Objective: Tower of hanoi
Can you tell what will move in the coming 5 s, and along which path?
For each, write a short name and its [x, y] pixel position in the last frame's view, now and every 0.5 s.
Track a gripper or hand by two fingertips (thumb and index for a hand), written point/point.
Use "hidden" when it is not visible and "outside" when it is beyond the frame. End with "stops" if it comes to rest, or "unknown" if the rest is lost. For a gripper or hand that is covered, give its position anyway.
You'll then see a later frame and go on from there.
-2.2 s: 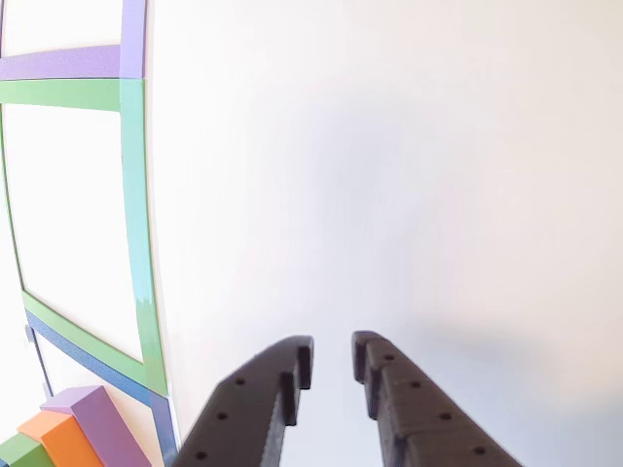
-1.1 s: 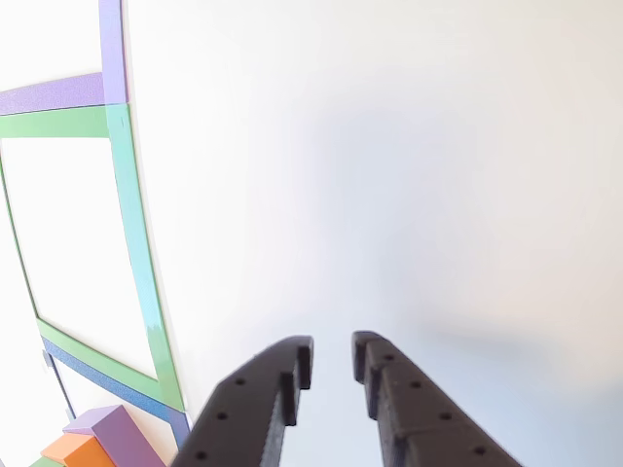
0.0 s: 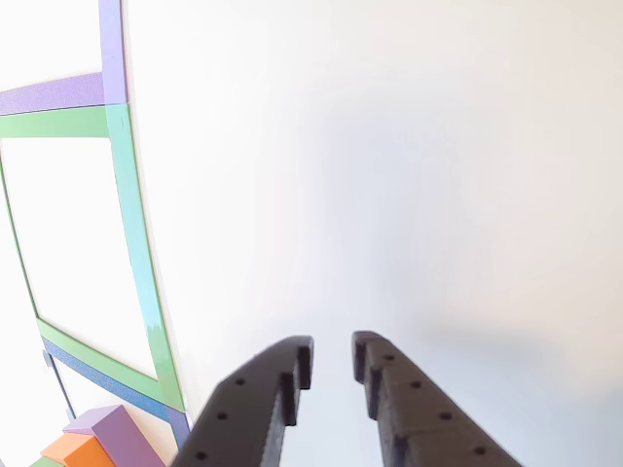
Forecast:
orange block: [80, 460] hidden hidden [10, 457] hidden hidden hidden hidden hidden hidden hidden
large purple block: [116, 452] [116, 452] [116, 452] [61, 438] [17, 175] [12, 5] [12, 4] [12, 4] [12, 4] [12, 4] hidden
human hand: outside outside [119, 451]/[0, 383] [102, 443]/[19, 395] outside outside outside outside outside outside outside

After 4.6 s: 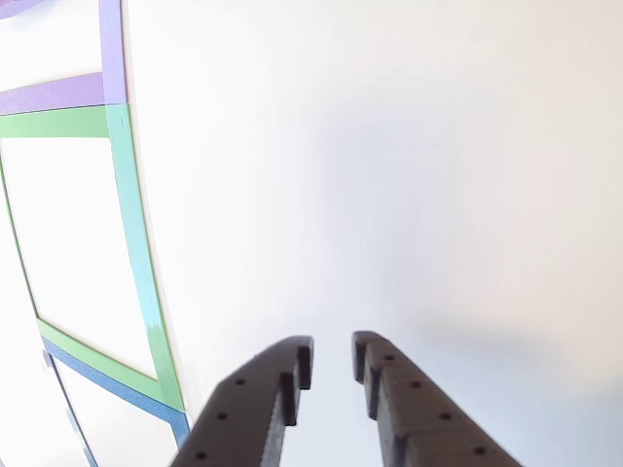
small blue cube: hidden hidden hidden [447, 91] [398, 104] [349, 145] [272, 202] [159, 263] [212, 330] [252, 373] [278, 377]
green block: hidden hidden hidden [441, 117] [389, 126] [338, 164] [261, 233] [158, 303] [205, 368] [239, 412] [262, 417]
orange block: hidden hidden hidden [443, 139] [388, 146] [334, 186] [261, 262] [166, 337] [210, 400] [241, 443] [262, 449]
large purple block: [12, 4] hidden hidden [442, 159] [385, 163] [329, 204] [260, 285] [174, 364] [213, 423] [241, 461] [259, 463]
black robot gripper: [306, 341]/[360, 337] [306, 341]/[360, 337] [306, 341]/[360, 337] [306, 341]/[360, 337] [287, 340]/[360, 337] [165, 339]/[360, 337] [78, 349]/[360, 337] [59, 354]/[360, 337] [62, 354]/[360, 337] [68, 352]/[360, 337] [90, 348]/[360, 337]

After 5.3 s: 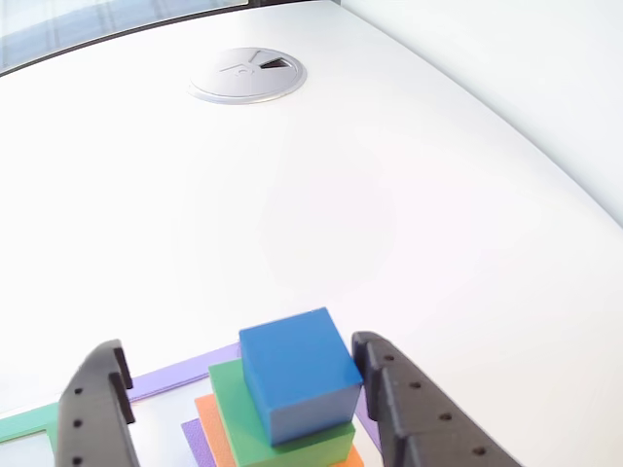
small blue cube: [300, 376] [301, 367] [306, 362] [306, 362] [306, 362] [306, 362] [306, 362] [306, 362] [306, 362] [306, 362] [276, 400]
green block: [281, 414] [286, 410] [303, 403] [335, 328] [375, 218] [446, 198] [533, 183] [621, 255] hidden hidden hidden
orange block: [279, 446] [283, 439] [299, 432] [330, 351] [369, 232] [435, 212] [514, 199] [609, 284] [616, 263] hidden hidden
large purple block: [275, 462] hidden hidden [320, 366] [361, 243] [424, 224] [496, 213] [585, 312] [600, 309] [614, 311] [602, 346]
black robot gripper: [115, 343]/[360, 337] [212, 338]/[360, 337] [247, 337]/[362, 337] [247, 337]/[362, 337] [247, 337]/[362, 337] [247, 337]/[362, 337] [247, 337]/[362, 337] [247, 337]/[362, 337] [247, 337]/[362, 337] [246, 337]/[361, 337] [161, 338]/[360, 337]

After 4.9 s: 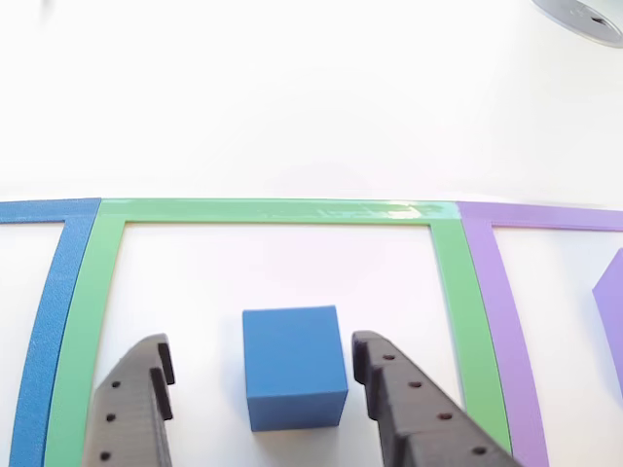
small blue cube: [294, 369] [218, 385] [173, 234] [118, 237] [31, 382] hidden hidden hidden hidden hidden hidden
green block: hidden [558, 277] [422, 139] [325, 116] [265, 213] [250, 298] [236, 368] [262, 364] [280, 357] [287, 356] [287, 356]
orange block: hidden [545, 309] [410, 160] [321, 140] [266, 247] [250, 338] [238, 408] [262, 405] [279, 398] [301, 405] [347, 387]
large purple block: [615, 313] [521, 334] [399, 177] [317, 159] [264, 273] [250, 368] [239, 436] [260, 434] [276, 428] [293, 431] [336, 399]
black robot gripper: [161, 338]/[360, 337] [217, 339]/[360, 337] [299, 340]/[360, 337] [243, 343]/[360, 337] [102, 351]/[360, 337] [44, 358]/[360, 337] [40, 359]/[360, 337] [40, 359]/[360, 337] [141, 345]/[361, 337] [208, 336]/[361, 337] [208, 336]/[361, 337]

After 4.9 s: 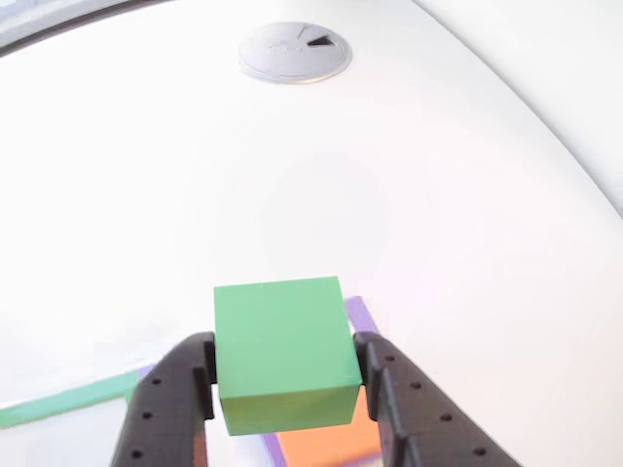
small blue cube: hidden hidden [350, 207] [429, 215] [467, 193] hidden hidden [621, 459] [554, 460] [429, 295] [310, 197]
green block: [287, 356] [287, 356] [287, 356] [287, 356] [287, 356] [287, 356] [286, 355] [280, 354] [225, 384] [184, 254] [139, 193]
orange block: [324, 415] [439, 273] [533, 217] [571, 263] hidden hidden hidden hidden hidden [573, 207] [496, 189]
large purple block: [313, 428] [427, 283] [519, 225] [580, 263] [617, 253] hidden hidden hidden hidden [555, 215] [484, 199]
black robot gripper: [208, 336]/[361, 337] [208, 336]/[361, 337] [208, 336]/[361, 337] [208, 336]/[361, 337] [208, 336]/[361, 337] [208, 336]/[361, 337] [208, 336]/[361, 337] [148, 340]/[361, 337] [184, 339]/[360, 337] [275, 339]/[360, 337] [303, 341]/[360, 337]

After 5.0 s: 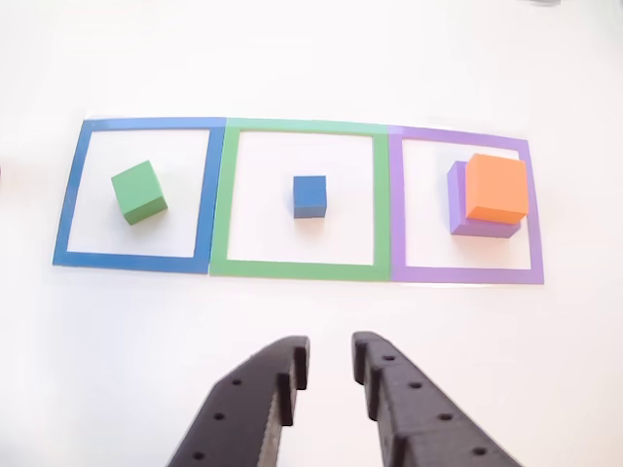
small blue cube: [310, 197] [275, 177] [211, 332] [237, 367] [262, 403] [274, 374] [279, 365] [287, 375] [296, 368] [304, 362] [306, 361]
green block: [139, 193] [93, 189] hidden hidden hidden hidden hidden hidden hidden [31, 355] [156, 223]
orange block: [496, 189] [483, 153] [547, 260] hidden hidden hidden hidden hidden hidden [591, 337] [595, 275]
large purple block: [484, 199] [470, 165] [524, 285] [561, 316] [598, 347] [612, 326] [612, 320] [602, 334] [584, 339] [565, 344] [572, 281]
black robot gripper: [303, 341]/[360, 337] [186, 337]/[360, 337] [93, 346]/[360, 337] [93, 346]/[360, 337] [93, 346]/[360, 337] [102, 345]/[360, 337] [162, 339]/[360, 337] [209, 336]/[361, 337] [226, 336]/[362, 337] [244, 337]/[363, 337] [247, 337]/[363, 337]

